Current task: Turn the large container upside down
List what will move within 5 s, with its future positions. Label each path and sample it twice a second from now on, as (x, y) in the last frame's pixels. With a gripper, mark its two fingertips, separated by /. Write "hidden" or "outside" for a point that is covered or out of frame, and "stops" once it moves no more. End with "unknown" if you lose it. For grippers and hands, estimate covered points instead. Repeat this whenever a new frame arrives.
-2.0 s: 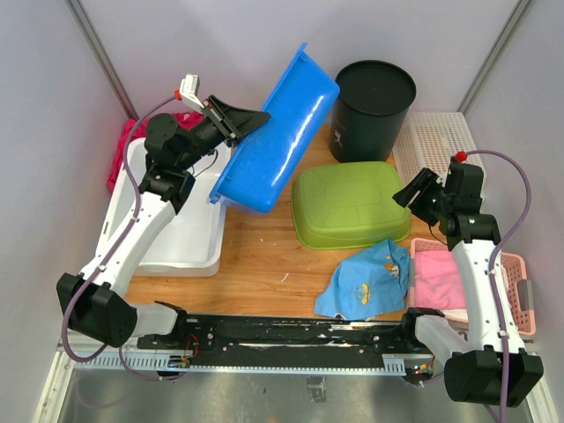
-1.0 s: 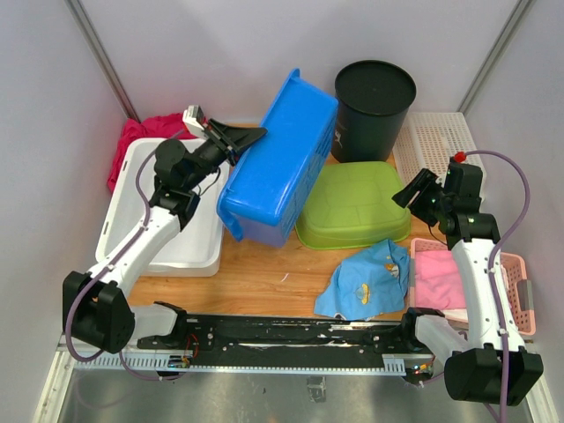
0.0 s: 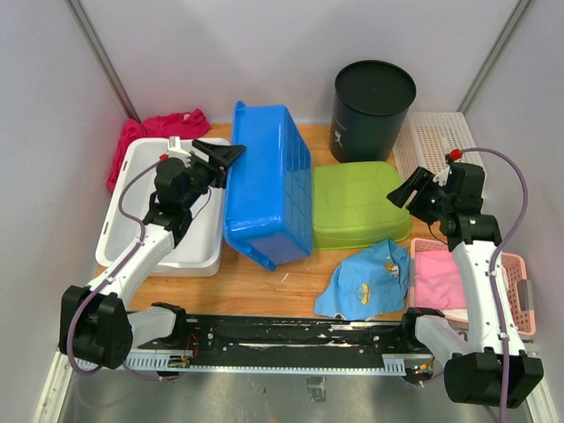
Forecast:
blue plastic bin: (268, 187) (258, 195) (249, 203) (249, 185) (246, 166) (245, 163) (242, 162) (242, 161) (243, 162) (242, 165) (241, 172)
large white plastic tub: (164, 208) (163, 208) (161, 208) (149, 199) (146, 198) (145, 197) (134, 199) (134, 199) (134, 205) (128, 210) (124, 218)
robot's left gripper: (240, 163)/(244, 146) (204, 163)/(227, 145) (179, 159)/(209, 145) (166, 186)/(197, 170) (168, 197)/(198, 183) (189, 222)/(212, 217) (186, 225)/(194, 222) (183, 228)/(190, 223) (183, 228)/(189, 223) (174, 228)/(180, 222) (155, 200)/(155, 200)
robot's right gripper: (389, 195)/(406, 205) (327, 202)/(347, 201) (265, 254)/(276, 231) (254, 232)/(268, 211) (254, 194)/(271, 176) (265, 188)/(287, 173) (265, 198)/(285, 186) (242, 208)/(260, 196) (245, 190)/(265, 179) (245, 193)/(264, 182) (251, 199)/(270, 188)

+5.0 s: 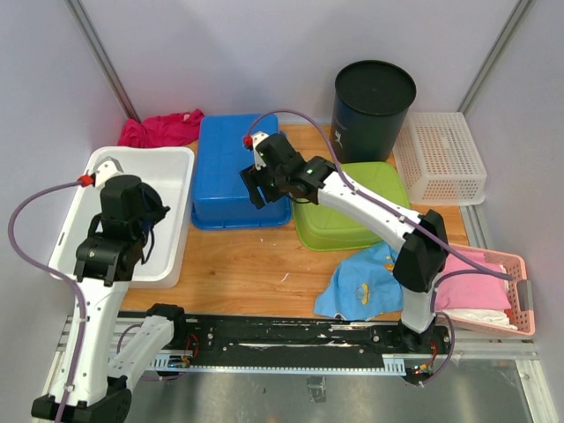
large white plastic tub: (124, 218) (124, 218) (129, 219) (142, 214) (158, 192) (173, 170) (235, 154) (258, 190) (258, 218) (248, 231) (241, 235)
robot's left gripper: (157, 200)/(159, 198) (167, 226)/(195, 213) (185, 219)/(187, 218) (167, 194)/(170, 193) (157, 184)/(161, 182) (155, 151)/(158, 150) (214, 141)/(215, 140) (237, 182)/(238, 182) (234, 207)/(235, 208) (227, 217)/(229, 219) (224, 219)/(226, 221)
robot's right gripper: (253, 200)/(271, 188) (272, 209)/(292, 197) (274, 210)/(291, 201) (263, 216)/(269, 213) (252, 209)/(264, 203) (278, 179)/(295, 171) (334, 166)/(353, 166) (344, 157)/(361, 144) (339, 170)/(346, 134) (300, 185)/(299, 147) (291, 193)/(290, 176)

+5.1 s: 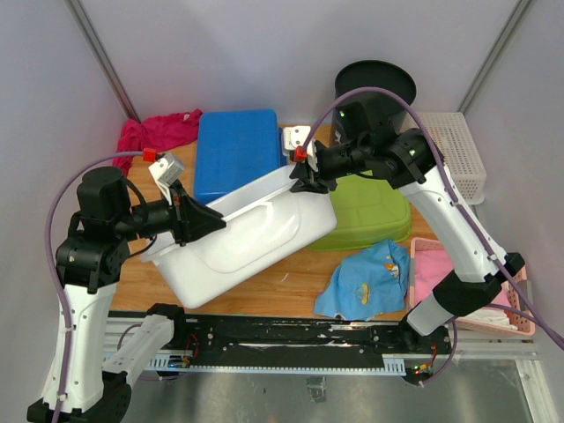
large white plastic tub: (240, 235) (215, 208) (207, 140) (224, 133) (221, 254) (223, 252) (221, 253) (221, 251) (222, 243) (208, 243) (201, 275)
robot's left gripper: (224, 218)/(225, 220) (213, 204)/(215, 207) (197, 187)/(203, 193) (186, 168)/(200, 177) (177, 159)/(191, 167) (176, 159)/(190, 166) (177, 151)/(193, 152) (176, 167)/(196, 159) (177, 164)/(196, 155) (155, 120)/(174, 113) (153, 117)/(172, 109)
robot's right gripper: (291, 188)/(290, 179) (284, 180)/(284, 176) (274, 186)/(275, 184) (270, 182)/(270, 181) (261, 202)/(261, 201) (258, 210)/(258, 210) (258, 264)/(263, 243) (266, 317)/(267, 290) (267, 314)/(266, 295) (246, 280)/(245, 268) (243, 277)/(240, 275)

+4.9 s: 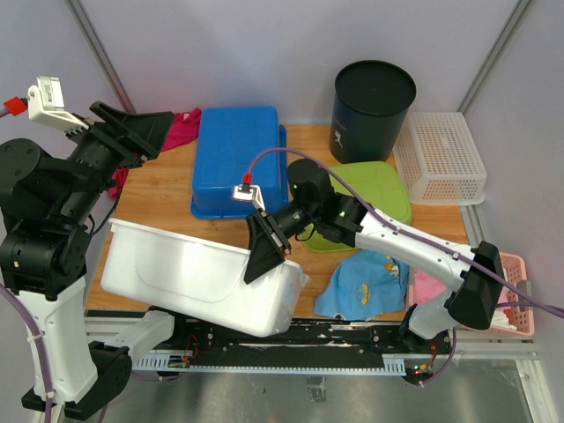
large white plastic tub: (203, 277) (185, 260) (208, 215) (208, 211) (199, 215) (199, 215) (195, 214) (193, 231) (194, 245) (197, 261) (197, 261)
robot's left gripper: (153, 117)/(172, 109) (156, 118)/(176, 110) (161, 119)/(181, 111) (173, 120)/(194, 111) (171, 133)/(200, 119) (176, 121)/(203, 111) (193, 135)/(217, 128) (182, 161)/(208, 153) (182, 184)/(208, 175) (172, 188)/(201, 178) (176, 176)/(204, 167)
robot's right gripper: (244, 280)/(242, 277) (231, 249)/(231, 255) (247, 202)/(246, 211) (264, 203)/(272, 208) (294, 202)/(312, 201) (273, 225)/(287, 225) (266, 218)/(270, 218) (270, 209)/(271, 209) (276, 218)/(276, 218) (278, 207)/(287, 208) (269, 192)/(275, 193)

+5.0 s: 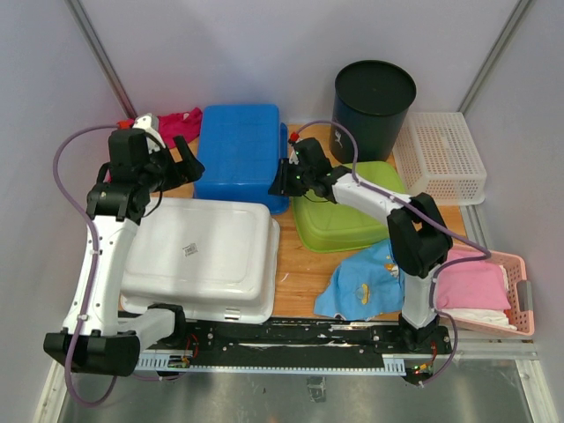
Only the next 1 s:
robot's left gripper: (174, 176)/(203, 166) (188, 182)/(215, 176) (195, 183)/(221, 184)
robot's right gripper: (270, 192)/(277, 192) (294, 184)/(313, 183) (402, 188)/(435, 195)

